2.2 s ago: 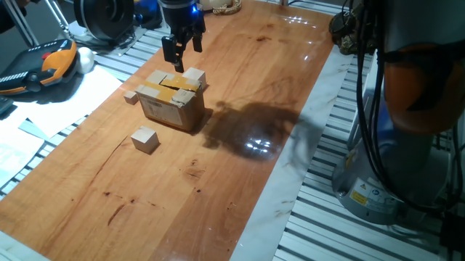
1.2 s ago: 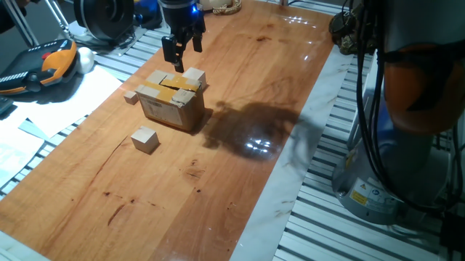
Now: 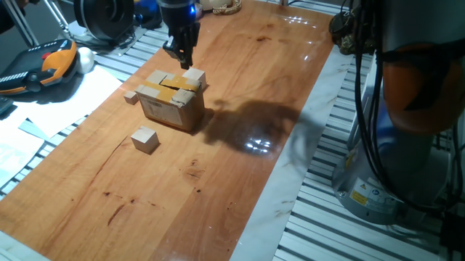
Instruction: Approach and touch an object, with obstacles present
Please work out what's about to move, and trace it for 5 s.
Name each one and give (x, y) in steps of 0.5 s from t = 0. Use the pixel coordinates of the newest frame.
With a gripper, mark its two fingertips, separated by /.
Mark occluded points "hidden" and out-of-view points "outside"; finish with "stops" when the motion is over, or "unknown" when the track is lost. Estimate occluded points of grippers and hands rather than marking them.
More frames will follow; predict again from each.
black two-finger gripper: (186, 68)/(190, 65) (181, 71)/(184, 69) (175, 78)/(178, 76) (173, 88)/(176, 85) (172, 97)/(175, 95) (171, 99)/(174, 96) (171, 99)/(174, 96) (170, 101)/(173, 98) (162, 107)/(165, 105) (149, 116)/(152, 114) (138, 123)/(141, 120)

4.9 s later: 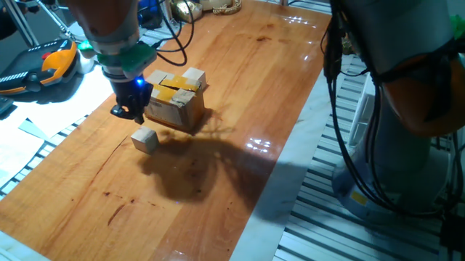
black two-finger gripper: (139, 123)/(142, 121) (134, 120)/(137, 118) (133, 121)/(136, 119) (132, 121)/(135, 119) (129, 123)/(132, 120) (127, 126)/(130, 123) (128, 130)/(131, 127) (129, 132)/(132, 130) (130, 134)/(133, 131) (129, 131)/(132, 129) (127, 125)/(130, 123)

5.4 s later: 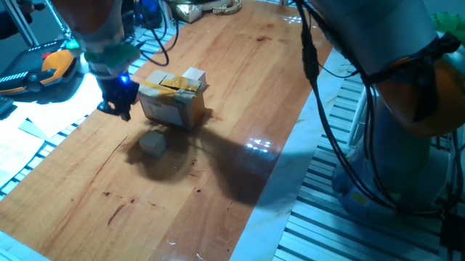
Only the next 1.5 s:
black two-finger gripper: (126, 120)/(129, 118) (124, 103)/(126, 101) (129, 86)/(132, 83) (138, 81)/(141, 79)

